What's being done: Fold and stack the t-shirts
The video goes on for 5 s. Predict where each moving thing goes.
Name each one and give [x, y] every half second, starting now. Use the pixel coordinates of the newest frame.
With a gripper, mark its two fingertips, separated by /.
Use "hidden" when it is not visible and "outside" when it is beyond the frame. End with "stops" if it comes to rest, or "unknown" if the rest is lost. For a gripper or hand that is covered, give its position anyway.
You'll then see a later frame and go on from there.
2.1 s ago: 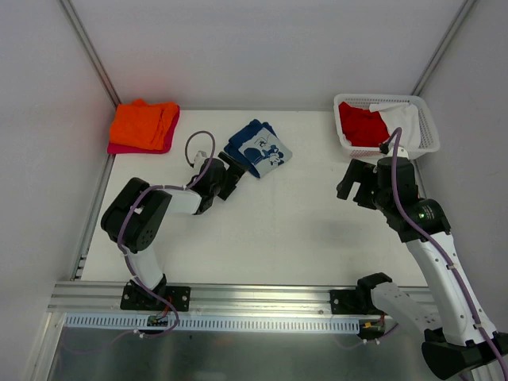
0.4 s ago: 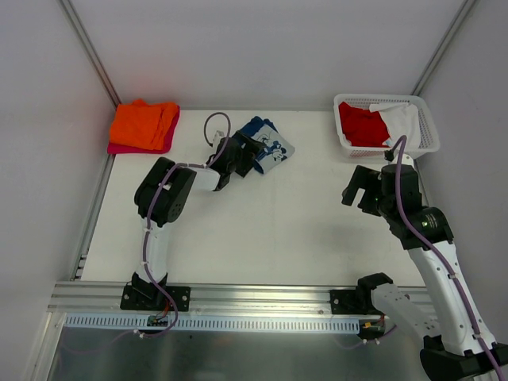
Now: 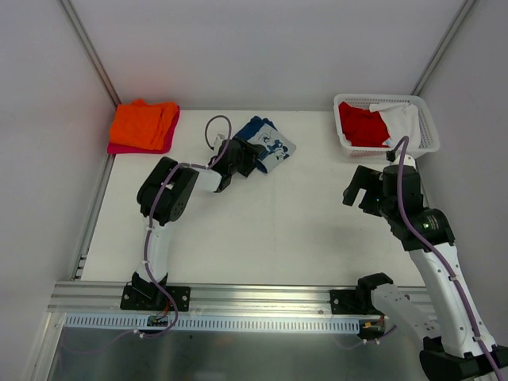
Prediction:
folded blue t-shirt with white cartoon print: [263, 145] [264, 145] [264, 147] [258, 152] [243, 154] [222, 150] [201, 135] [187, 133] [176, 125] [165, 117] [156, 116]
robot's left gripper: [258, 163]/[265, 151] [261, 161]/[262, 160] [260, 161]/[260, 160] [251, 167]/[252, 167] [234, 159]/[235, 158] [209, 155]/[210, 155] [196, 129]/[197, 129] [177, 131]/[178, 131] [168, 128]/[169, 128] [158, 112]/[159, 112] [146, 112]/[147, 112]
robot's right gripper: [345, 192]/[374, 200] [347, 193]/[376, 202] [346, 194]/[376, 203] [343, 191]/[371, 200] [339, 190]/[367, 198] [335, 188]/[363, 196] [335, 186]/[362, 193] [333, 186]/[361, 192] [326, 195]/[352, 201] [322, 197]/[348, 202] [321, 198]/[346, 203]

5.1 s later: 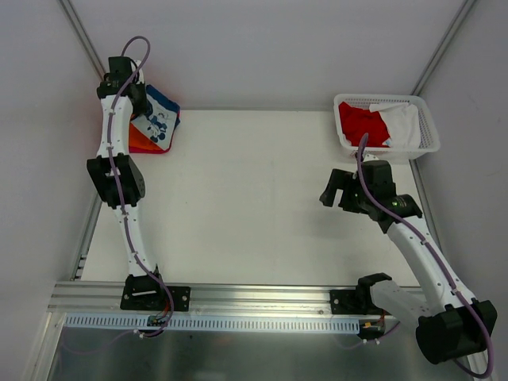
folded blue t-shirt with white cartoon print: [155, 116] [149, 118] [146, 122] [143, 125] stops
robot's left gripper: [143, 111]/[145, 111] [133, 114]/[134, 114] [122, 119]/[123, 118] [119, 127]/[125, 126] [111, 130]/[134, 123] [108, 138]/[130, 130] [100, 130]/[123, 120] [91, 132]/[115, 123] [95, 144]/[118, 136] [92, 141]/[115, 131] [125, 90]/[151, 81]
robot's right gripper: [321, 198]/[346, 203] [319, 201]/[345, 206] [319, 201]/[344, 206] [319, 201]/[344, 206] [320, 200]/[345, 206] [321, 200]/[346, 205] [321, 200]/[346, 205] [325, 200]/[350, 206] [332, 205]/[358, 211] [331, 207]/[357, 213] [336, 201]/[363, 208]

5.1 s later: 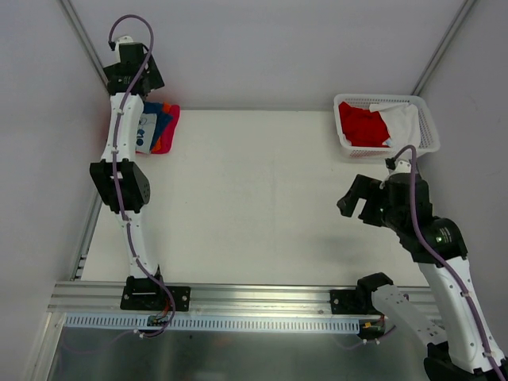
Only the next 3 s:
robot's left gripper: [126, 92]/[152, 83] [132, 130]/[153, 120] [132, 128]/[151, 114] [171, 85]/[193, 75] [186, 112]/[205, 113] [133, 156]/[163, 147] [123, 175]/[153, 165]
robot's right gripper: [338, 202]/[366, 210] [355, 212]/[385, 221] [353, 214]/[382, 224] [350, 215]/[378, 225] [341, 217]/[367, 226] [338, 223]/[364, 232] [338, 224]/[363, 233]

